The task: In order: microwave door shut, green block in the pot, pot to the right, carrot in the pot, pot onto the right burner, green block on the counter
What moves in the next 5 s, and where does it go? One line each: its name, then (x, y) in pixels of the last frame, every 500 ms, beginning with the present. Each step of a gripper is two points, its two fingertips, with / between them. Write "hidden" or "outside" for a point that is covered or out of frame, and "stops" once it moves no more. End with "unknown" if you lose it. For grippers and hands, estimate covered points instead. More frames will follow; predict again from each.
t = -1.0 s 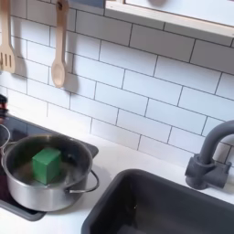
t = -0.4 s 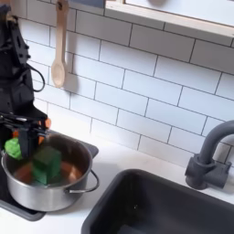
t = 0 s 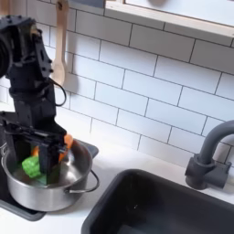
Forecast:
steel pot: (48, 173) (47, 177) (52, 184) (53, 187) (54, 190) (54, 190) (53, 190) (53, 190) (52, 189) (42, 181) (33, 174)
green block: (47, 166) (43, 168) (47, 174) (47, 178) (47, 181) (47, 181) (46, 181) (46, 181) (45, 181) (33, 173) (21, 164)
orange toy carrot: (48, 155) (58, 178) (64, 190) (66, 193) (69, 196) (68, 196) (63, 195) (67, 195) (68, 193) (56, 185) (44, 177)
gripper: (28, 155)/(49, 163) (23, 168)/(52, 179) (30, 180)/(59, 193) (49, 187)/(79, 199) (62, 181)/(92, 193) (49, 178)/(79, 190) (42, 168)/(71, 179) (39, 163)/(68, 174) (32, 171)/(60, 181) (31, 173)/(46, 178) (15, 158)/(30, 163)

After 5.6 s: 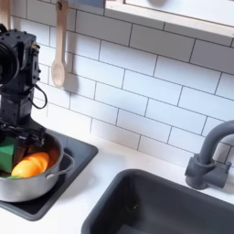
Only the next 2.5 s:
green block: (7, 154) (8, 143) (29, 137) (56, 141) (68, 167) (69, 184)
orange toy carrot: (29, 167) (20, 165) stops
gripper: (3, 148)/(17, 153) (4, 136)/(19, 140) (23, 129)/(37, 133) (51, 128)/(66, 133) (68, 156)/(84, 162) (64, 176)/(80, 183)

